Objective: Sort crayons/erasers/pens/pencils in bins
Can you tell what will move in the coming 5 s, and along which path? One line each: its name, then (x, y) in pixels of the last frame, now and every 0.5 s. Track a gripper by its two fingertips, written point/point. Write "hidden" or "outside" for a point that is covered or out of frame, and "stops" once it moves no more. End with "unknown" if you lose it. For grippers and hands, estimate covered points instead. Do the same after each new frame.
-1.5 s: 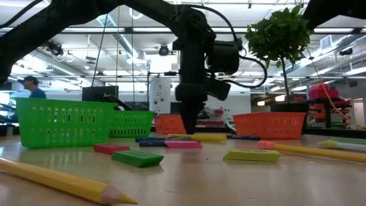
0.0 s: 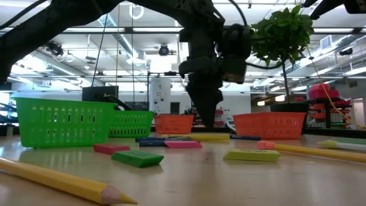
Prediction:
yellow pen: (198, 137) (198, 137) (199, 137) (200, 137) (203, 126) (194, 137) (194, 137) (197, 137) stops
robot's left gripper: (211, 129)/(208, 126) (214, 138)/(211, 137) (216, 145)/(214, 145) (218, 147)/(217, 147) (217, 124)/(217, 124) (204, 102)/(204, 102) (197, 121)/(196, 118) (193, 141)/(193, 140) (201, 141)/(200, 141) (202, 141)/(202, 141) (196, 129)/(196, 129)

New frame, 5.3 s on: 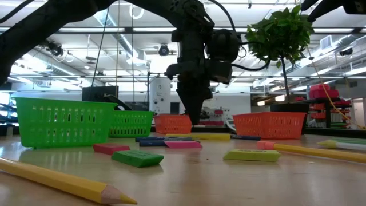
yellow pen: (198, 136) (198, 136) (199, 136) (198, 135) (194, 131) (191, 109) (181, 88) (160, 86) (140, 83) hidden hidden
robot's left gripper: (196, 124)/(195, 124) (205, 126)/(201, 125) (199, 140)/(195, 140) (201, 141)/(200, 142) (197, 140)/(197, 140) (195, 109)/(195, 109) (187, 71)/(187, 70) (159, 64)/(160, 64) (137, 80)/(139, 79) (128, 99)/(131, 98) (132, 100)/(137, 99)
robot's right gripper: (304, 11)/(310, 20) (303, 11)/(309, 20) (303, 11)/(309, 20) (305, 14)/(311, 23) (313, 15)/(318, 23) (313, 14)/(318, 23) (308, 14)/(313, 23) (295, 23)/(301, 31) (288, 28)/(294, 35) stops

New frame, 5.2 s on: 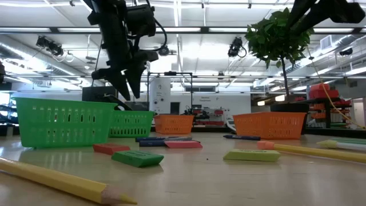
dark blue crayon: (242, 137) (242, 137) (242, 137) (242, 137) (242, 137) (242, 137) (243, 137) (244, 137) (242, 137) (242, 137) (244, 122)
robot's left gripper: (130, 101)/(139, 98) (138, 93)/(142, 88) (152, 79)/(153, 72) (147, 36)/(147, 25) (145, 34)/(147, 23) (143, 33)/(144, 22) (137, 29)/(138, 17) (133, 27)/(134, 15) (133, 27)/(133, 16) (130, 29)/(130, 18) (132, 30)/(131, 21)
robot's right gripper: (288, 29)/(295, 35) (284, 33)/(291, 39) (267, 46)/(275, 52) (219, 79)/(225, 84) (223, 118)/(228, 119) (223, 127)/(227, 127) (230, 133)/(235, 132) (229, 136)/(234, 135) (227, 136)/(230, 135) (230, 141)/(232, 141) (202, 103)/(204, 104)

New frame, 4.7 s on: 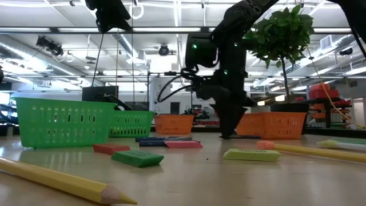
dark blue crayon: (241, 137) (246, 113) (255, 96) (273, 103) hidden hidden hidden hidden hidden hidden hidden
robot's left gripper: (131, 29)/(130, 19) (132, 32)/(131, 23) (133, 32)/(133, 25) (133, 32)/(133, 25) (133, 32)/(133, 25) (134, 37)/(137, 32) (135, 36)/(137, 30) (142, 60)/(142, 51) (144, 53)/(146, 43) (150, 17)/(152, 7) outside
robot's right gripper: (226, 137)/(228, 137) (212, 88)/(214, 88) (244, 98)/(246, 98) (256, 103)/(259, 103) (255, 103)/(259, 103) (246, 93)/(253, 95) (216, 53)/(223, 58) (239, 14)/(247, 20) (310, 39)/(316, 43) outside outside

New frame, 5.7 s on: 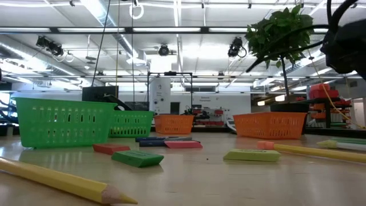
white pen with pale yellow ends: (345, 145) (341, 146) (341, 146) (305, 90) (269, 33) (190, 40) (101, 64) (89, 84) (89, 91) hidden hidden
robot's right gripper: outside outside outside (359, 108)/(359, 110) (258, 33)/(259, 35) (151, 28)/(152, 30) (100, 53)/(101, 55) (86, 74)/(88, 75) (82, 77)/(88, 82) (87, 60)/(95, 70) (192, 16)/(196, 25)

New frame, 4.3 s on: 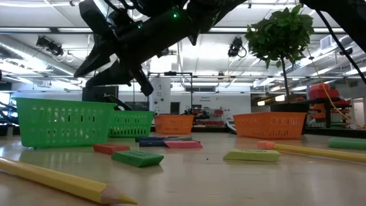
robot's left gripper: outside outside outside (125, 7)/outside (145, 52)/(148, 42) (163, 17)/(163, 5) (151, 62)/(150, 55) (159, 75)/(163, 69) (158, 103)/(162, 100) (163, 110)/(165, 108) (160, 127)/(161, 126)
robot's right gripper: (78, 72)/(87, 81) (160, 50)/(167, 58) (230, 7)/(233, 14) outside outside outside outside (297, 23)/(300, 29) (303, 50)/(307, 56) (300, 54)/(305, 60) (296, 55)/(301, 60)

